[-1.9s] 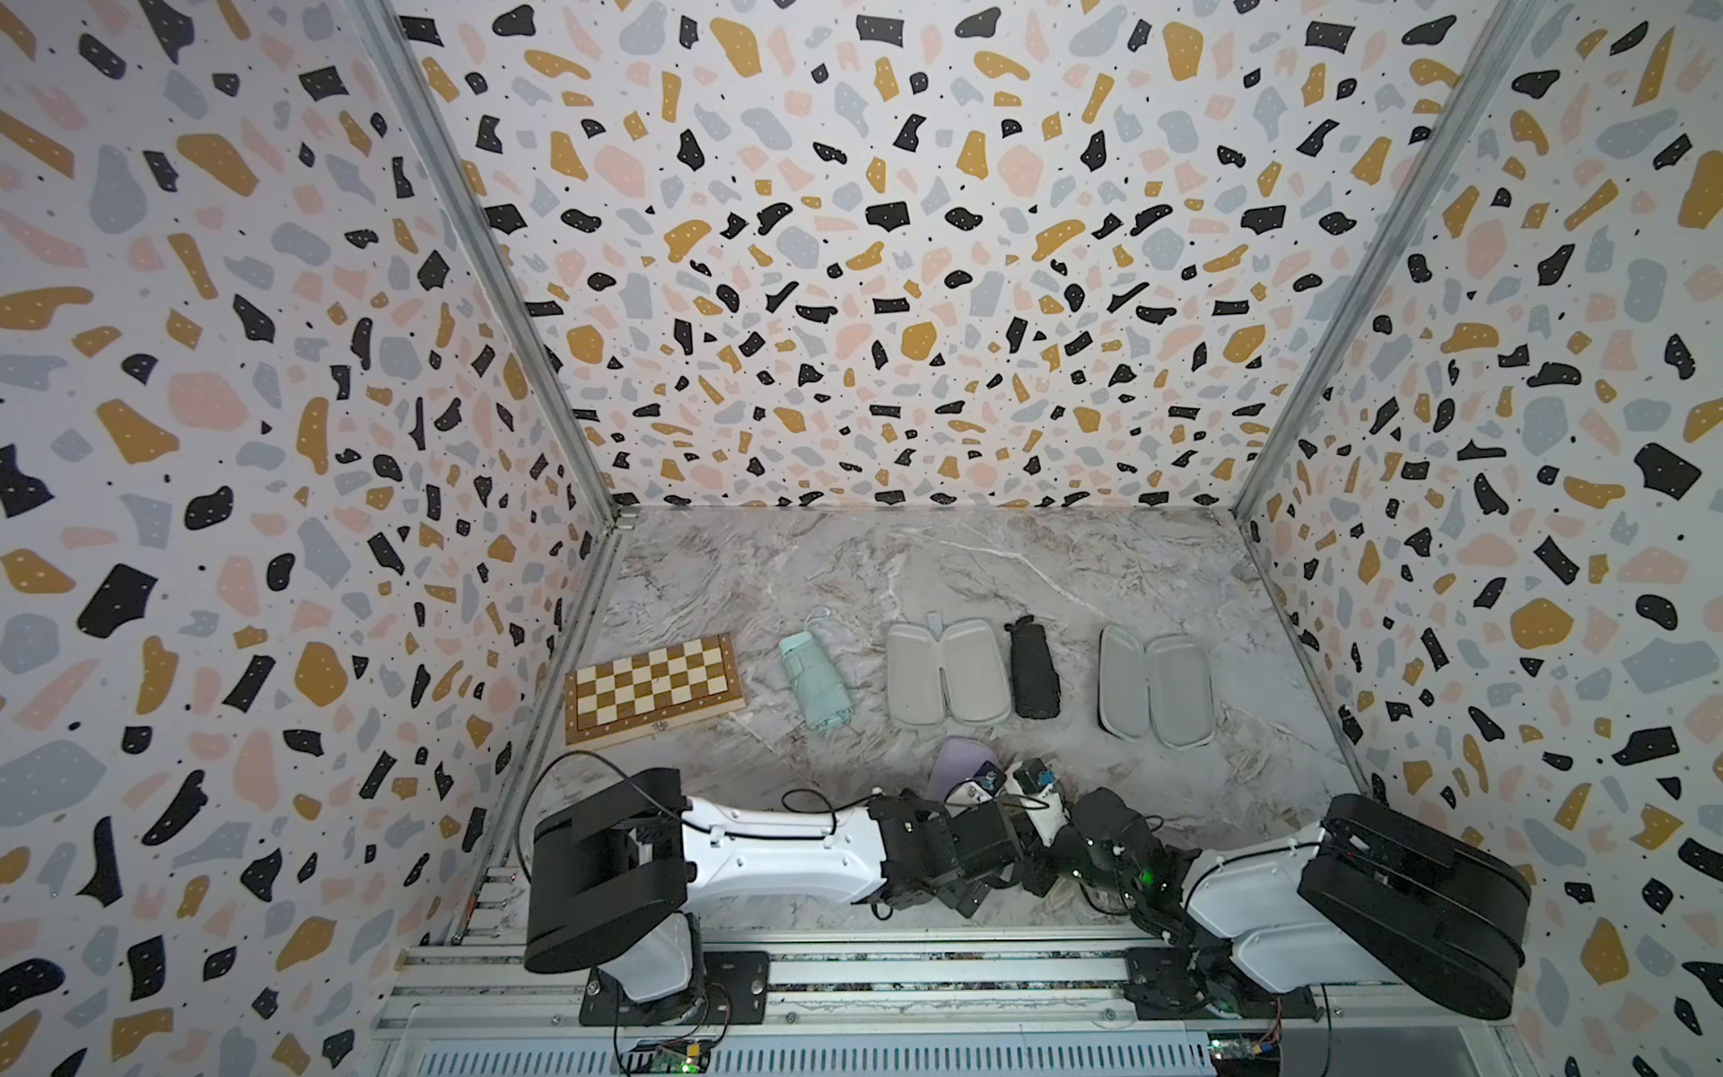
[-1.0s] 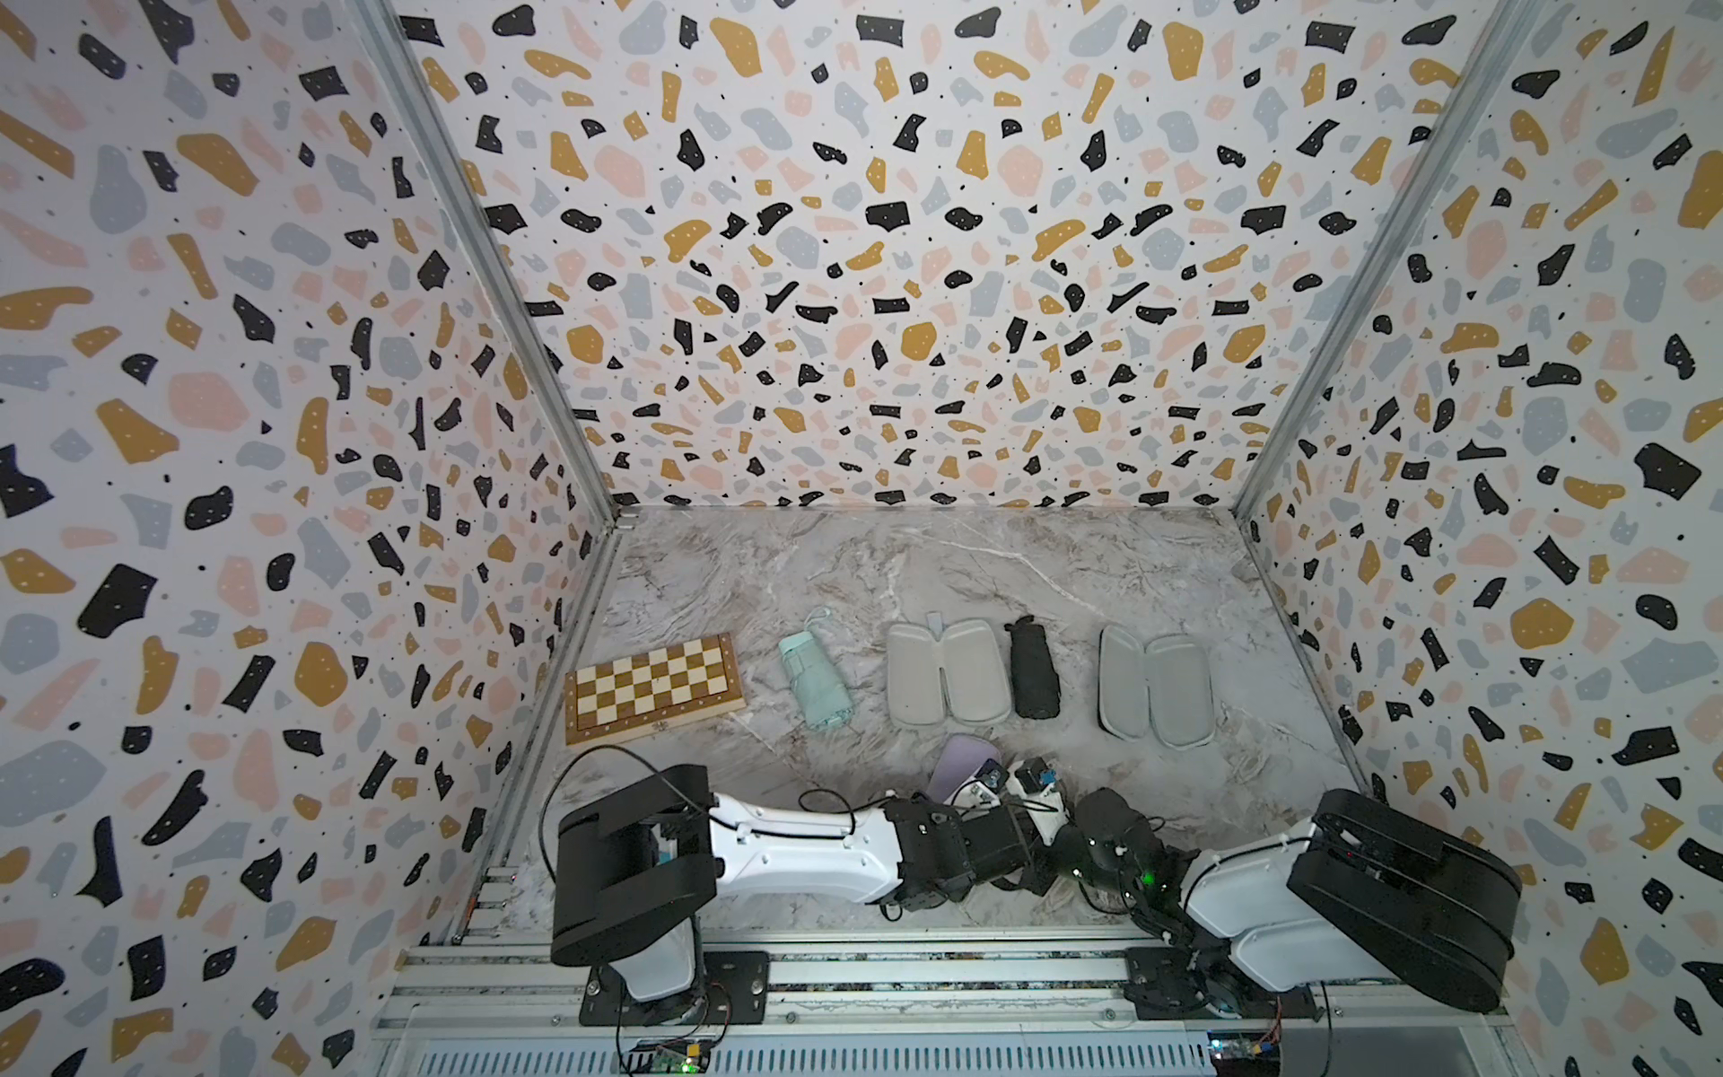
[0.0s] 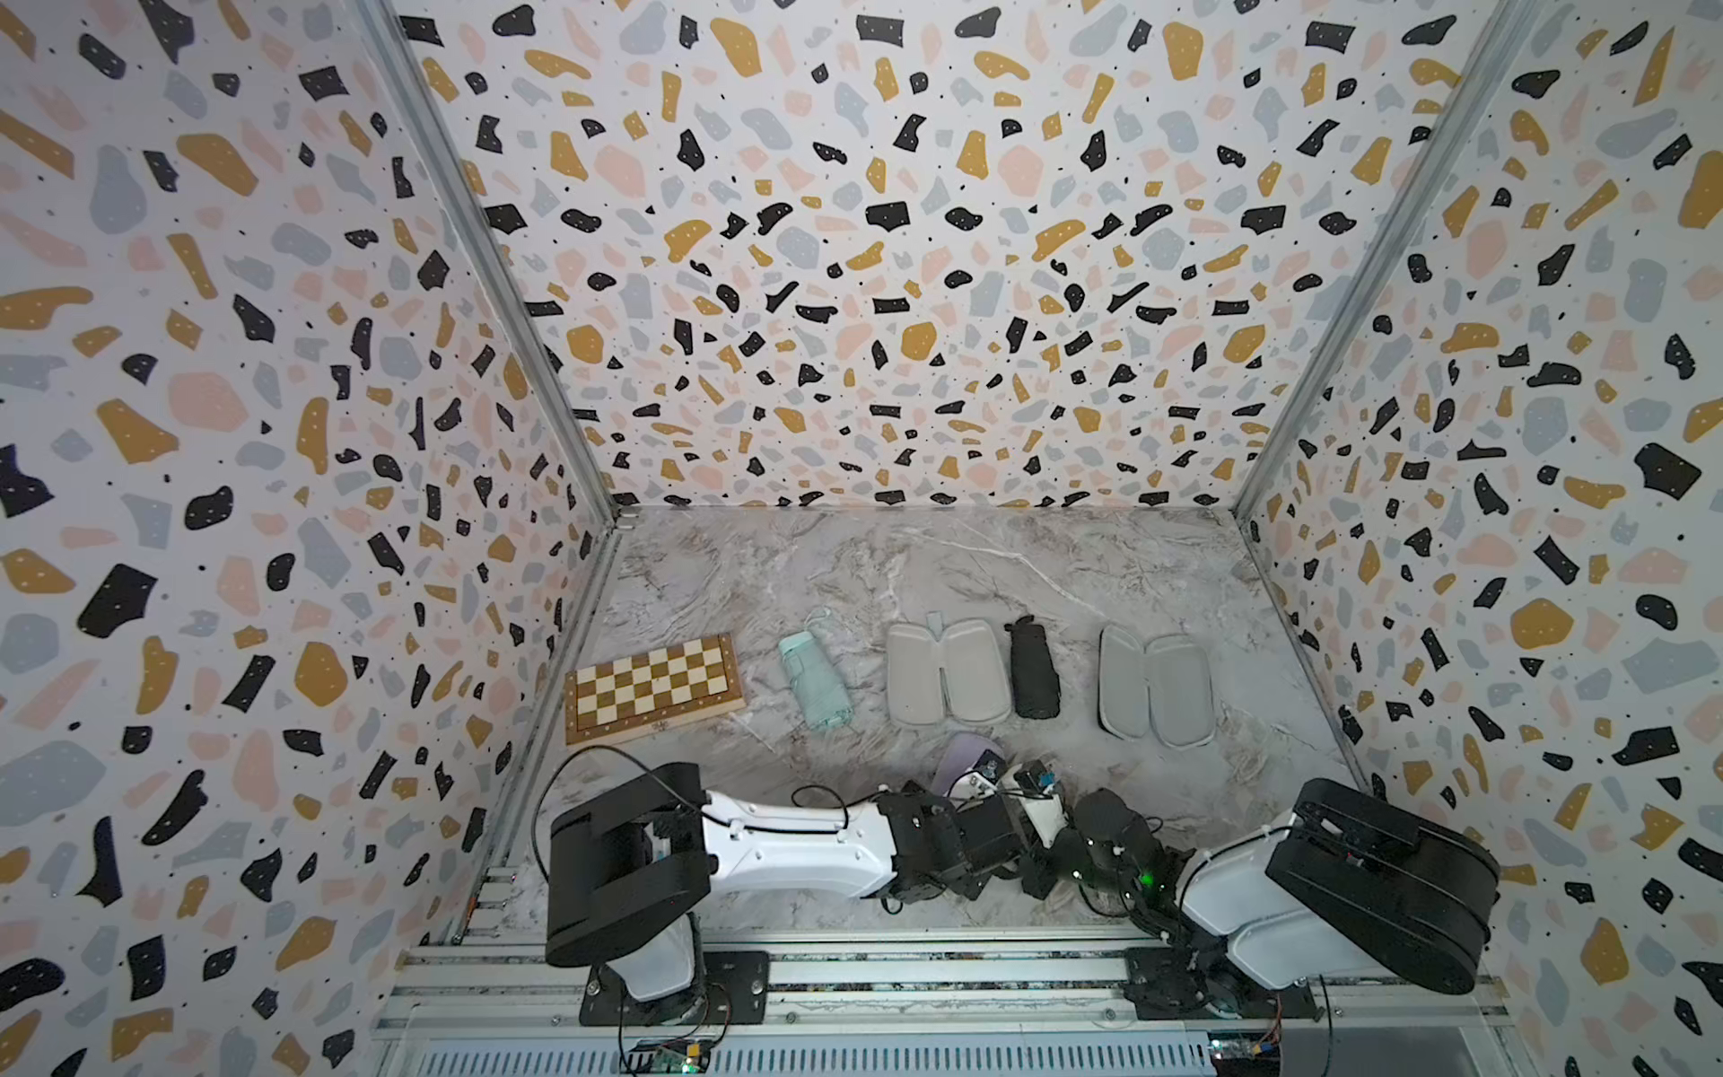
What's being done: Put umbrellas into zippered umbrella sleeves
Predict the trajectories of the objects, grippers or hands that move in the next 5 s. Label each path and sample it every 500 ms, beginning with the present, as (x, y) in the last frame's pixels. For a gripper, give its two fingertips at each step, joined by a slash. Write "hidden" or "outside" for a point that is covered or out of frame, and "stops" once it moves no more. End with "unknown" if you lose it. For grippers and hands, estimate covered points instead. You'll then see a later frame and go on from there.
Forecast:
lavender zippered sleeve: (956, 800) (959, 805) (959, 810) (944, 811) (929, 813) (919, 815) stops
robot's left gripper: (921, 802)/(978, 845) (912, 765)/(972, 798) (943, 757)/(993, 786) (950, 760)/(988, 780) (949, 758)/(980, 770) (883, 775)/(923, 784) (844, 736)/(895, 745) (853, 755)/(895, 763) (857, 751)/(886, 754) stops
robot's right gripper: (988, 834)/(989, 833) (988, 834)/(989, 833) (988, 835)/(989, 834) (977, 859)/(978, 858) (958, 876)/(959, 875) (942, 878)/(943, 876) (966, 849)/(967, 848) (965, 846)/(966, 845) (970, 851)/(971, 849) (971, 862)/(972, 861) (968, 872)/(969, 870)

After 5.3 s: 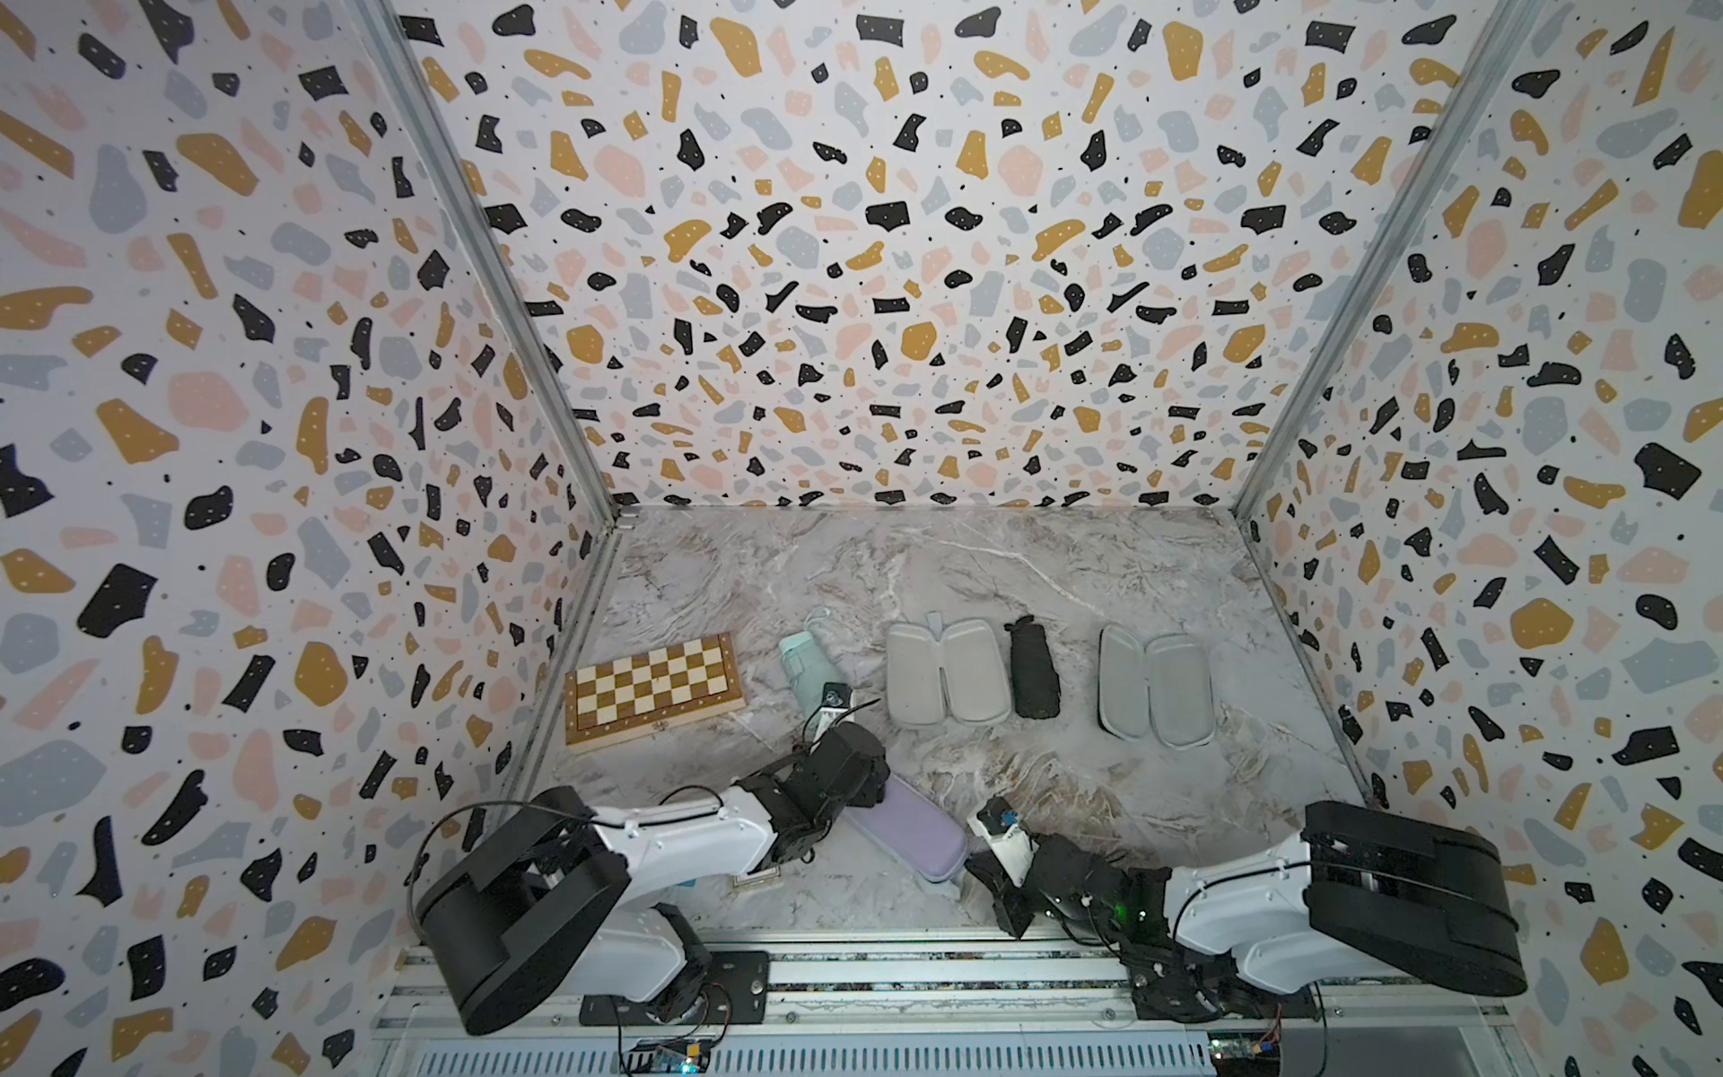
robot's left gripper: (828, 750)/(877, 754) (872, 758)/(918, 778) (902, 789)/(943, 818) (909, 793)/(945, 813) (909, 790)/(947, 810) (909, 805)/(964, 845) (921, 818)/(973, 859) (937, 820)/(971, 844) (929, 820)/(973, 852) (916, 795)/(957, 820) (939, 797)/(975, 817)

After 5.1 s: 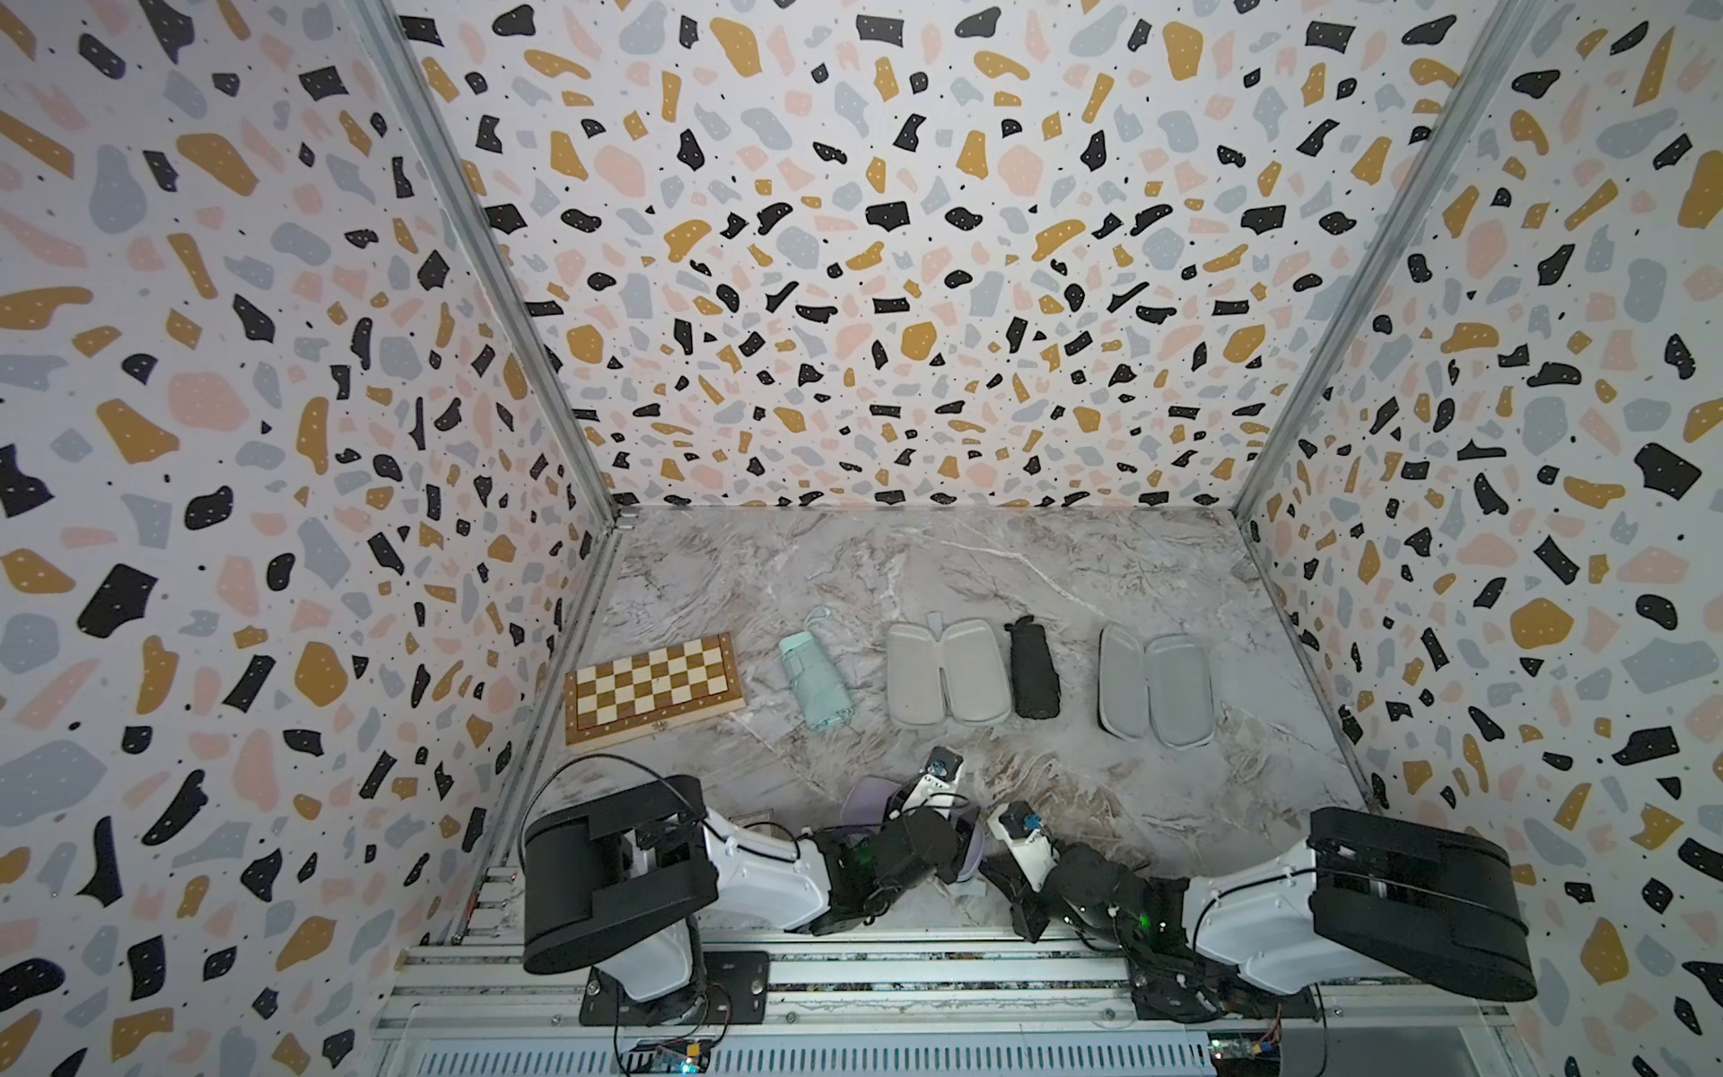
robot's left gripper: (940, 798)/(975, 818) (913, 795)/(970, 820) (824, 797)/(890, 803) (847, 825)/(901, 827) (860, 809)/(879, 809) (860, 793)/(877, 794) (858, 788)/(873, 788) (849, 783)/(861, 783) (850, 780)/(860, 780) (843, 779)/(852, 779) (816, 785)/(851, 786)
robot's right gripper: (980, 868)/(981, 867) (988, 851)/(989, 850) (992, 852)/(993, 851) (990, 862)/(991, 861) (987, 863)/(988, 862) (988, 864)/(989, 863) (979, 880)/(980, 878) (963, 884)/(964, 882) (952, 891)/(953, 890) (929, 879)/(930, 878) (952, 871)/(964, 854)

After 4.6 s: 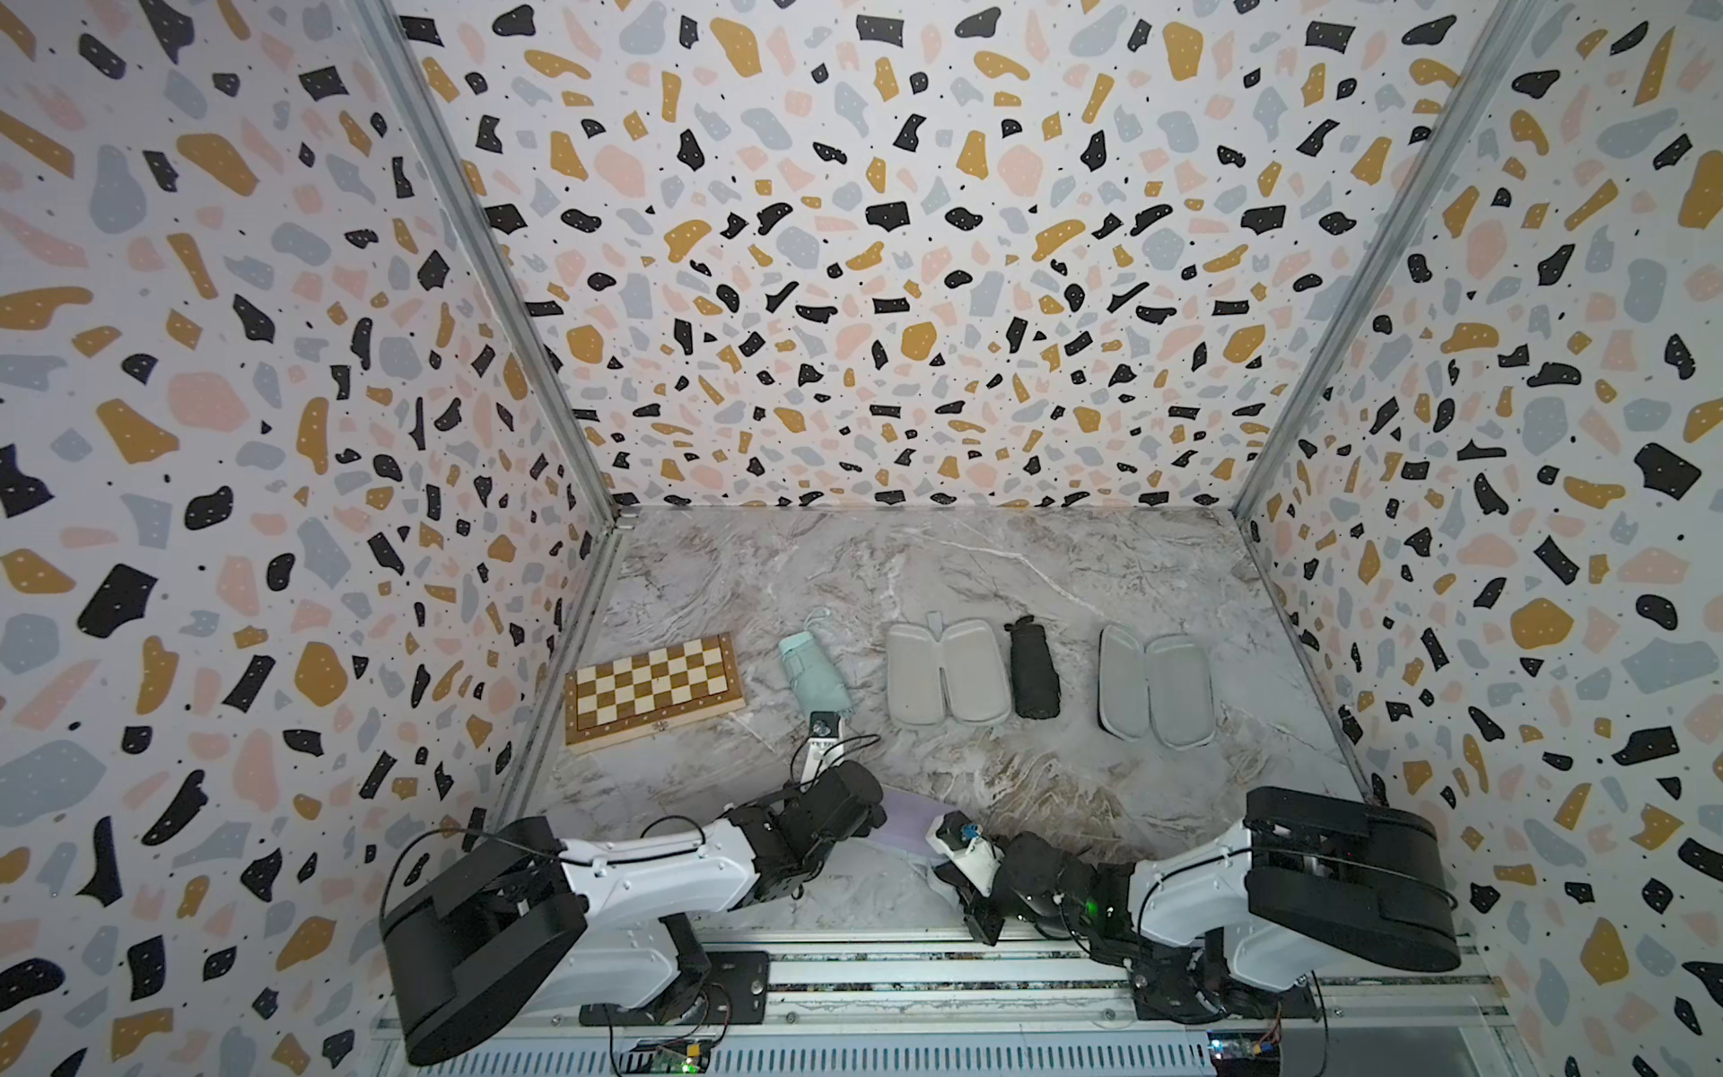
mint folded umbrella: (813, 679) (813, 679) (813, 679) (813, 679) (813, 679) (814, 679) (824, 677) (862, 678) (908, 680) (899, 675) (894, 673)
robot's left gripper: (842, 779)/(852, 779) (811, 787)/(853, 787) (807, 770)/(872, 771) (774, 710)/(840, 698) (780, 681)/(837, 670) (795, 684)/(840, 677) (810, 674)/(833, 670) (887, 653)/(912, 655) (904, 674)/(928, 676) (877, 671)/(911, 669) (860, 647)/(912, 642)
robot's right gripper: (928, 879)/(929, 877) (955, 871)/(970, 848) (953, 825)/(1001, 778) (992, 684)/(1048, 660) (986, 690)/(1040, 664) (991, 692)/(1046, 667) (992, 691)/(1047, 665) (1002, 683)/(1057, 662) (1005, 681)/(1061, 666) (975, 666)/(1022, 654) (973, 638)/(1012, 629)

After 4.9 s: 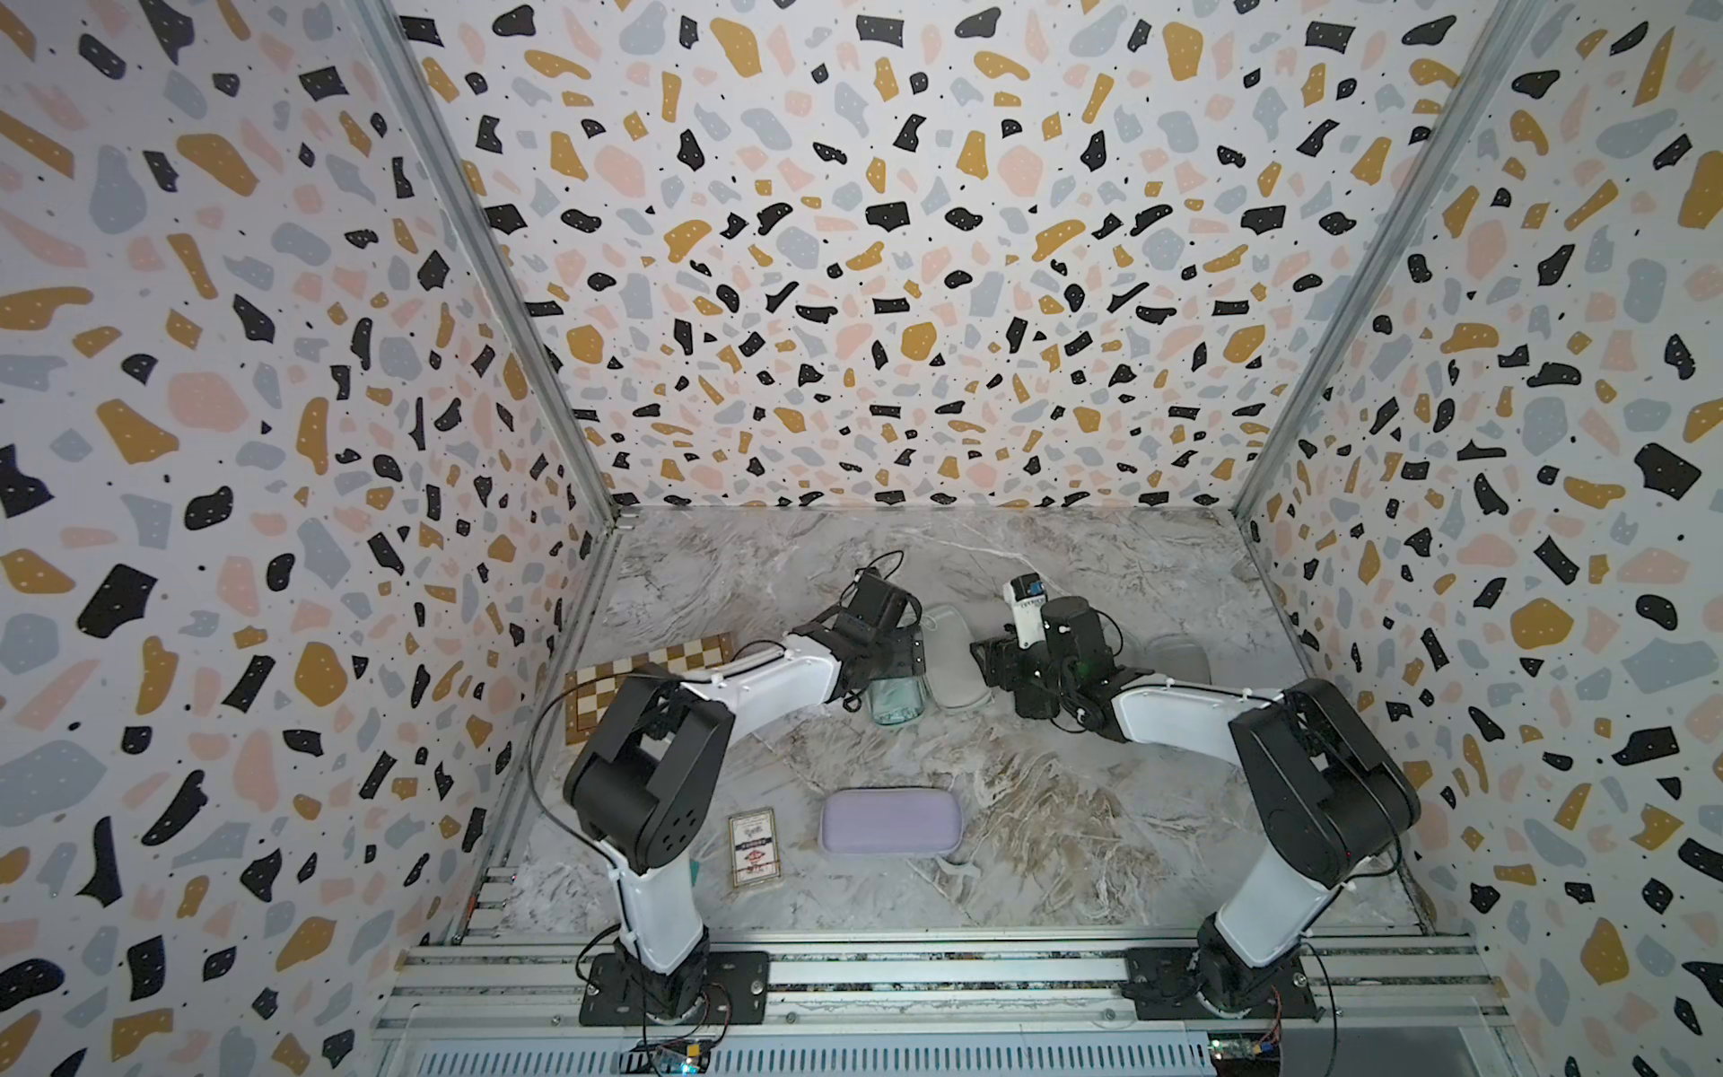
mint zippered sleeve with grey lining: (923, 662) (926, 662) (925, 663) (901, 665) (895, 668) (893, 670) (890, 672) (883, 672) (879, 674) (899, 675) (940, 667)
robot's left gripper: (862, 654)/(915, 649) (838, 673)/(885, 672) (838, 688)/(877, 685) (840, 683)/(877, 680) (826, 671)/(871, 664) (849, 669)/(875, 664) (860, 672)/(871, 670) (857, 688)/(859, 688) (854, 695)/(858, 694) (834, 712)/(851, 708) (827, 697)/(875, 702)
robot's right gripper: (971, 647)/(1011, 637) (986, 608)/(1013, 603) (962, 633)/(981, 626) (913, 649)/(937, 636) (893, 659)/(927, 640) (906, 673)/(943, 655) (890, 688)/(920, 678) (876, 691)/(901, 684) (874, 688)/(888, 684) (900, 694)/(913, 687) (943, 688)/(955, 677)

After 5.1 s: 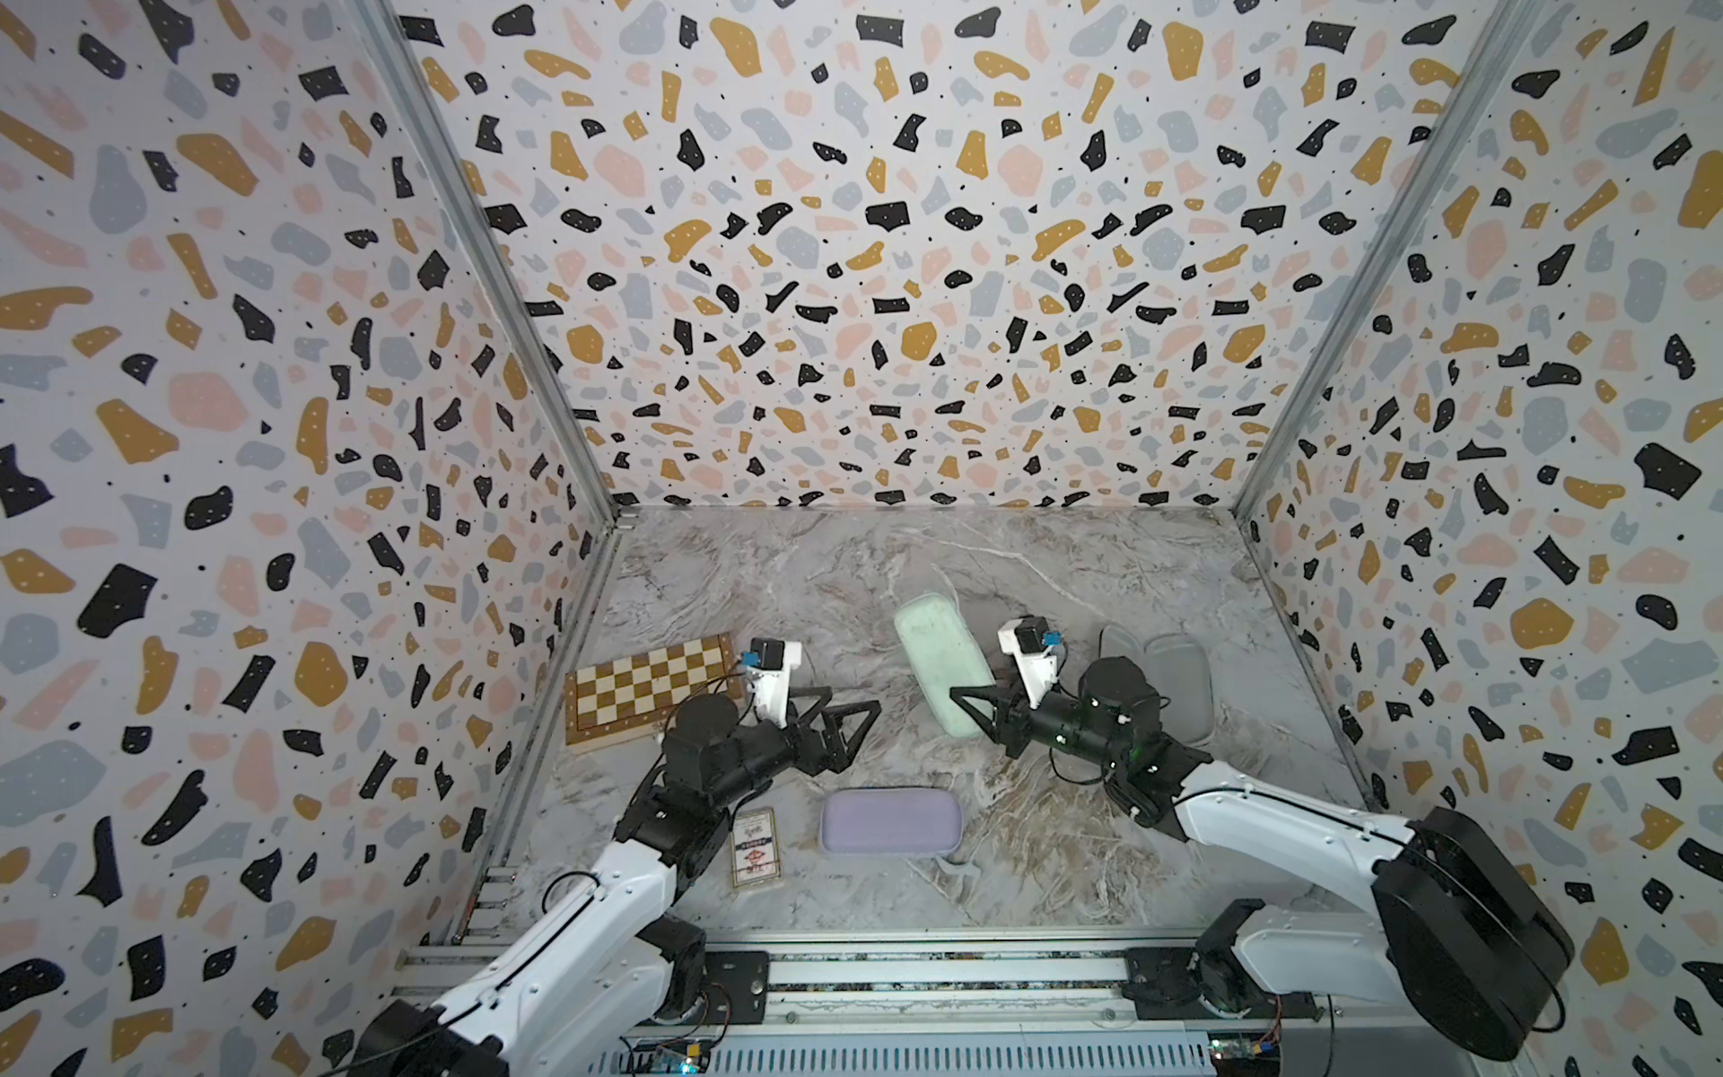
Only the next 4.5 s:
mint zippered sleeve with grey lining: (948, 665) (922, 721) (899, 753) (896, 756) (905, 766) (923, 775) (939, 794) stops
robot's left gripper: (833, 693)/(877, 707) (869, 700)/(900, 746) (885, 714)/(903, 753) (889, 723)/(897, 743) (895, 733)/(906, 750) (931, 740)/(934, 762) (945, 767)/(947, 788) stops
robot's right gripper: (950, 692)/(961, 680) (934, 759)/(939, 736) (914, 787)/(917, 762) (908, 785)/(912, 755) (939, 740)/(963, 687) (983, 754)/(1014, 705) (981, 781)/(1000, 739) (975, 776)/(985, 751) (984, 762)/(984, 760) (984, 774)/(998, 746)

